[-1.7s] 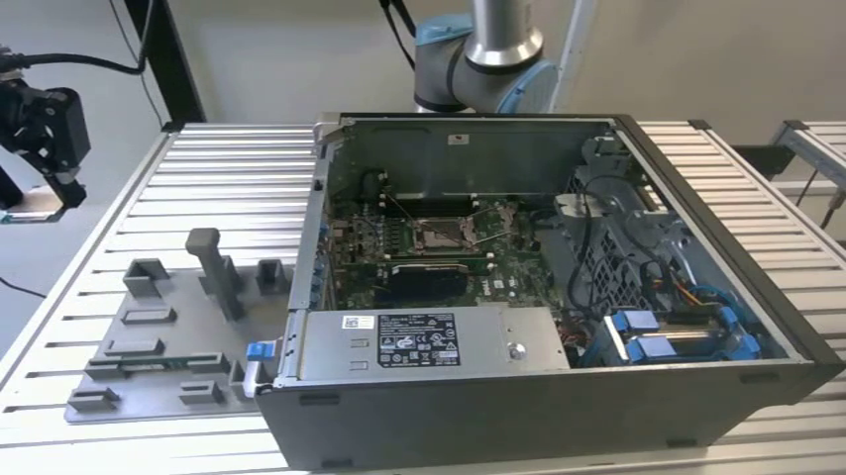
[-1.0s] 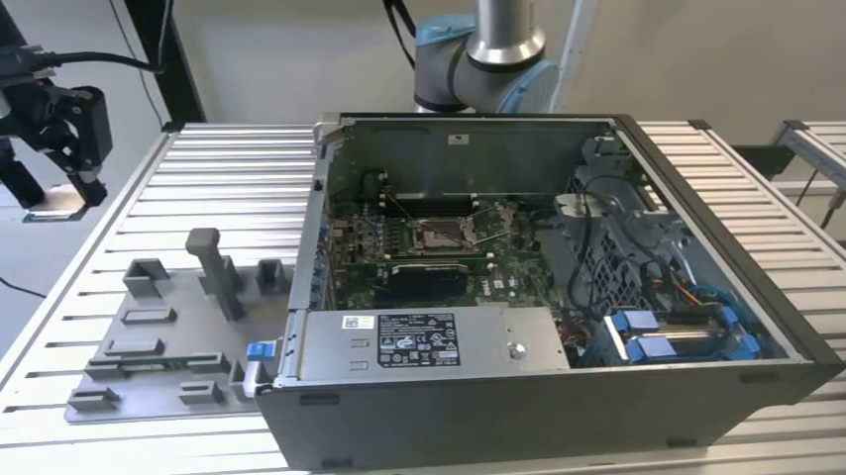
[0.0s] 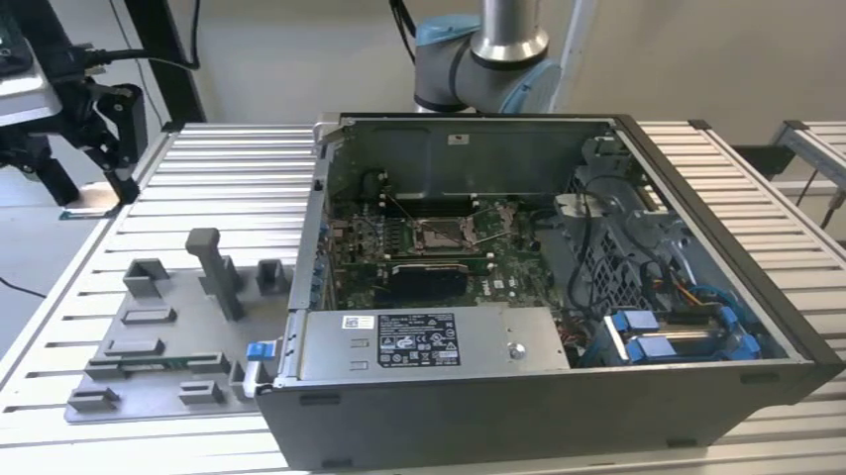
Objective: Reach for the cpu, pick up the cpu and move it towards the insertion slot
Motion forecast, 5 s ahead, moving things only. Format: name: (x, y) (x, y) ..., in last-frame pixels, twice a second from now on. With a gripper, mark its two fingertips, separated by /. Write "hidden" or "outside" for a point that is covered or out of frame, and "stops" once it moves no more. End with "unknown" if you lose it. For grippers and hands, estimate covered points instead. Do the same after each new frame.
square CPU chip: (91, 201) (106, 200) (123, 199) (141, 197) (160, 196) (179, 195) (198, 194) (217, 193) (237, 192) (260, 191) (284, 190)
gripper: (104, 197)/(104, 197) (119, 196)/(119, 196) (135, 196)/(135, 196) (154, 195)/(154, 195) (173, 194)/(173, 194) (193, 194)/(193, 194) (211, 193)/(211, 193) (229, 193)/(229, 193) (248, 194)/(248, 194) (269, 194)/(269, 194) (295, 194)/(295, 194)

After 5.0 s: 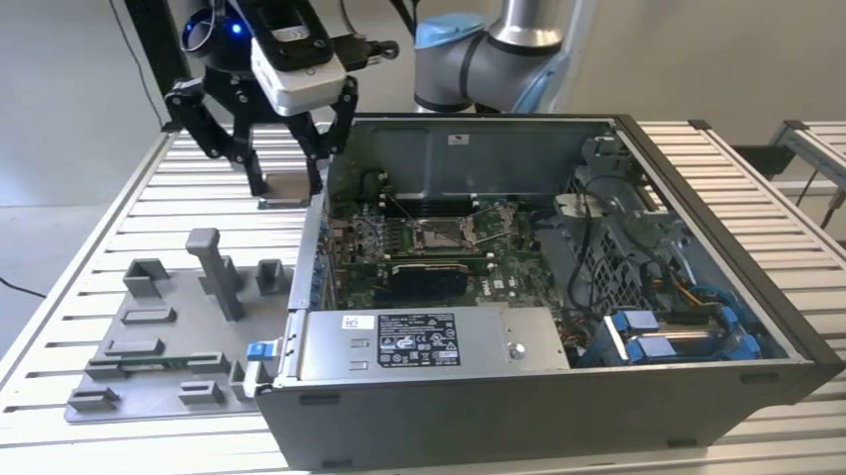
square CPU chip: (284, 190) (309, 189) (333, 188) (357, 187) (377, 187) (397, 187) (417, 186) (435, 186) (449, 186) (460, 186) (465, 185)
gripper: (295, 194)/(295, 194) (318, 194)/(318, 194) (341, 194)/(341, 194) (364, 194)/(364, 194) (385, 195)/(385, 195) (405, 195)/(405, 195) (422, 195)/(422, 195) (436, 195)/(436, 195) (451, 195)/(451, 195) (460, 195)/(460, 195) (467, 196)/(467, 196)

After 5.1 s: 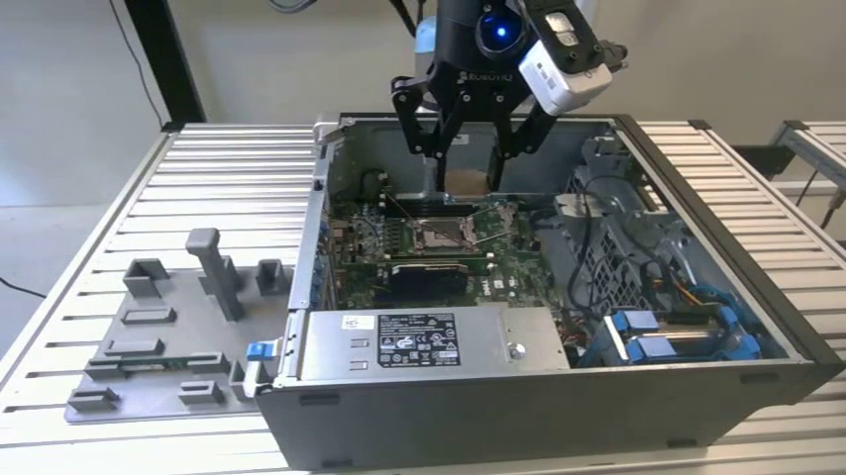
square CPU chip: (467, 185) (467, 185) (466, 185) (465, 184) (464, 179) (462, 173) (461, 167) (459, 160) (458, 154) (456, 148) (455, 143)
gripper: (467, 196)/(467, 196) (467, 196)/(467, 196) (467, 196)/(467, 196) (466, 194)/(466, 194) (465, 189)/(465, 189) (463, 182)/(463, 182) (461, 176)/(461, 176) (460, 170)/(460, 170) (458, 164)/(458, 164) (456, 157)/(456, 157) (454, 150)/(454, 150)

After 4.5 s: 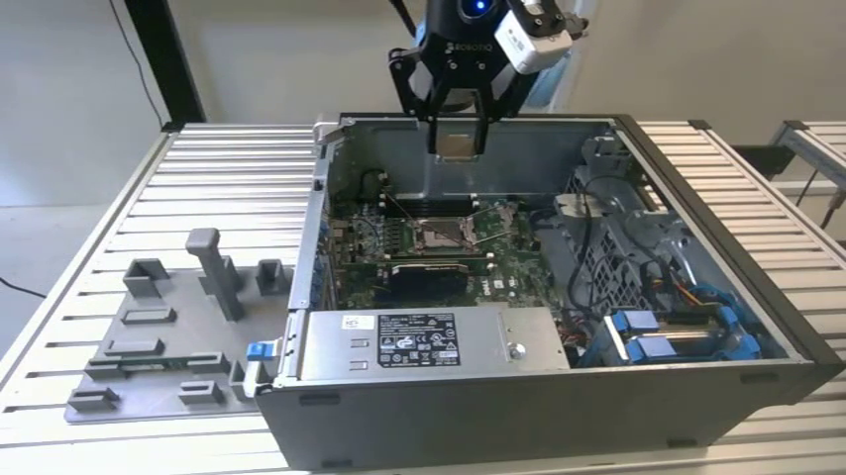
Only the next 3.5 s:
square CPU chip: (456, 148) (455, 143) (454, 139) (454, 134) (453, 131) (453, 128) stops
gripper: (456, 157)/(456, 157) (454, 150)/(454, 150) (453, 146)/(453, 146) (453, 142)/(453, 142) (454, 139)/(454, 139) (453, 133)/(453, 133) stops

